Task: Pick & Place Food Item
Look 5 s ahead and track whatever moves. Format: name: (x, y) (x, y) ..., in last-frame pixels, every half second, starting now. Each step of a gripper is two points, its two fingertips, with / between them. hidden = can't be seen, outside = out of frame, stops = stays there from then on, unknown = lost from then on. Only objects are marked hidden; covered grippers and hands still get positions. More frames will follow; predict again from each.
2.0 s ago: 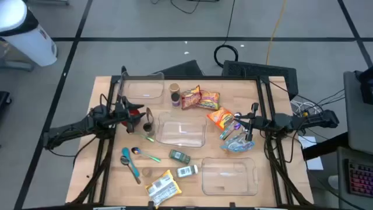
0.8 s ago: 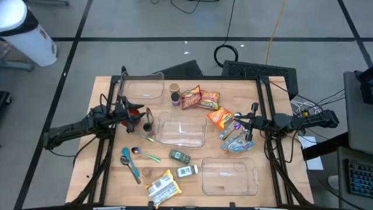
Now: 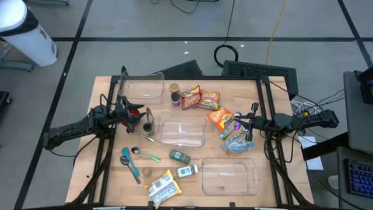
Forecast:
robot's left gripper: (145, 107)/(147, 114) (145, 107)/(147, 114) (145, 107)/(147, 114) (145, 107)/(147, 114) (145, 107)/(147, 114) (145, 107)/(147, 114) (145, 107)/(147, 114) (145, 107)/(147, 114) (135, 96)/(133, 101) (110, 79)/(107, 81) (133, 94)/(131, 98)
robot's right gripper: (233, 120)/(233, 119) (233, 120)/(233, 118) (233, 120)/(233, 118) (233, 120)/(233, 119) (234, 117)/(234, 116) (232, 109)/(232, 108) (211, 113)/(211, 112) (216, 85)/(217, 84) (218, 72)/(219, 71) (215, 74)/(215, 74) (215, 73)/(215, 73)

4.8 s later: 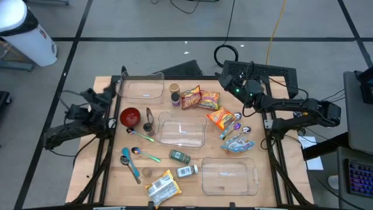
robot's left gripper: (119, 83)/(115, 86) (139, 98)/(138, 104) (156, 94)/(157, 99) (169, 86)/(171, 89) (175, 77)/(180, 84) (173, 73)/(181, 82) (170, 71)/(179, 81) (170, 76)/(179, 85) (173, 82)/(181, 91) (172, 81)/(181, 90) (172, 86)/(181, 94)
robot's right gripper: (215, 73)/(215, 73) (216, 71)/(216, 71) (209, 81)/(209, 80) (210, 86)/(208, 82) (211, 88)/(208, 83) (208, 90)/(207, 85) (207, 92)/(206, 87) (206, 92)/(206, 87) (206, 94)/(206, 89) stops

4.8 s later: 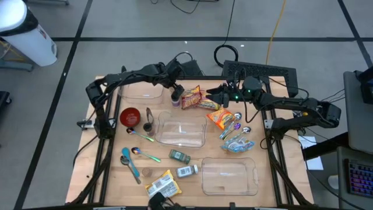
jar with wooden lid: (175, 91) (175, 90) (176, 90) (177, 82) (182, 80) (192, 88) (195, 89) (196, 87) (198, 85) (209, 73) (210, 72)
robot's left gripper: (171, 81)/(180, 90) (172, 87)/(181, 96) (173, 87)/(179, 93) (172, 69)/(177, 78) (181, 77)/(182, 87) (192, 82)/(193, 93) (196, 86)/(197, 97) (199, 86)/(199, 98) (195, 78)/(198, 93) (186, 64)/(189, 75) (206, 71)/(207, 81)
robot's right gripper: (205, 95)/(206, 91) (205, 96)/(206, 91) (205, 97)/(206, 92) (206, 94)/(206, 88) (209, 94)/(210, 84) (197, 99)/(200, 88) (193, 98)/(197, 87) (192, 98)/(196, 89) (192, 94)/(196, 85) (201, 83)/(205, 75) (202, 82)/(205, 74)

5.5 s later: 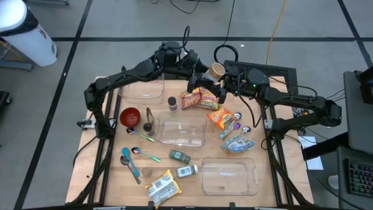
jar with wooden lid: (213, 74) (214, 75) (214, 76) (213, 75) (212, 74) (211, 74) (211, 75) (209, 75) (202, 75) (200, 85) (203, 89)
robot's left gripper: (214, 73)/(214, 83) (214, 75)/(214, 85) (214, 76)/(214, 86) (211, 70)/(211, 80) (211, 69)/(211, 79) (211, 67)/(211, 79) (216, 75)/(216, 85) (215, 75)/(215, 84) (206, 72)/(206, 80) (205, 84)/(205, 93) (206, 89)/(206, 99)
robot's right gripper: (202, 84)/(205, 76) (202, 85)/(204, 77) (202, 87)/(203, 78) (203, 87)/(204, 78) (203, 86)/(205, 77) (203, 87)/(204, 79) (203, 87)/(204, 78) (204, 87)/(205, 77) (215, 78)/(217, 67) (210, 88)/(211, 77) (199, 93)/(200, 82)

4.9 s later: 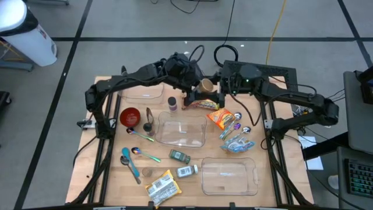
jar with wooden lid: (203, 89) (203, 90) (202, 90) (202, 90) (202, 90) (204, 96) (209, 111) (214, 125) (216, 143) (220, 149) (224, 148)
robot's left gripper: (206, 88)/(206, 98) (204, 89)/(204, 99) (204, 88)/(205, 98) (204, 89)/(205, 98) (204, 89)/(205, 98) (205, 87)/(207, 98) (197, 76)/(197, 87) (172, 59)/(174, 69) (179, 79)/(180, 88) (187, 106)/(189, 116) (211, 109)/(216, 117)
robot's right gripper: (200, 93)/(201, 82) (200, 92)/(201, 83) (200, 95)/(201, 85) (200, 95)/(201, 86) (200, 94)/(201, 85) (202, 92)/(202, 83) (220, 84)/(222, 75) (222, 118)/(221, 107) (215, 148)/(213, 137) (219, 160)/(215, 147) (228, 153)/(222, 140)

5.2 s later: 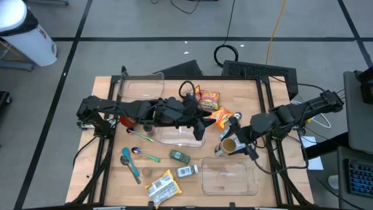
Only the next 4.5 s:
jar with wooden lid: (226, 148) (230, 155) (235, 160) (240, 165) (245, 167) (244, 167) stops
robot's left gripper: (212, 113)/(216, 120) (207, 113)/(211, 119) (202, 126)/(205, 133) (202, 128)/(204, 134) (217, 131)/(220, 136) (222, 135)/(224, 140) stops
robot's right gripper: (228, 155)/(222, 143) (232, 164)/(224, 154) (235, 167)/(231, 155) (239, 173)/(236, 160) (247, 174)/(243, 161) (244, 173)/(240, 161) stops

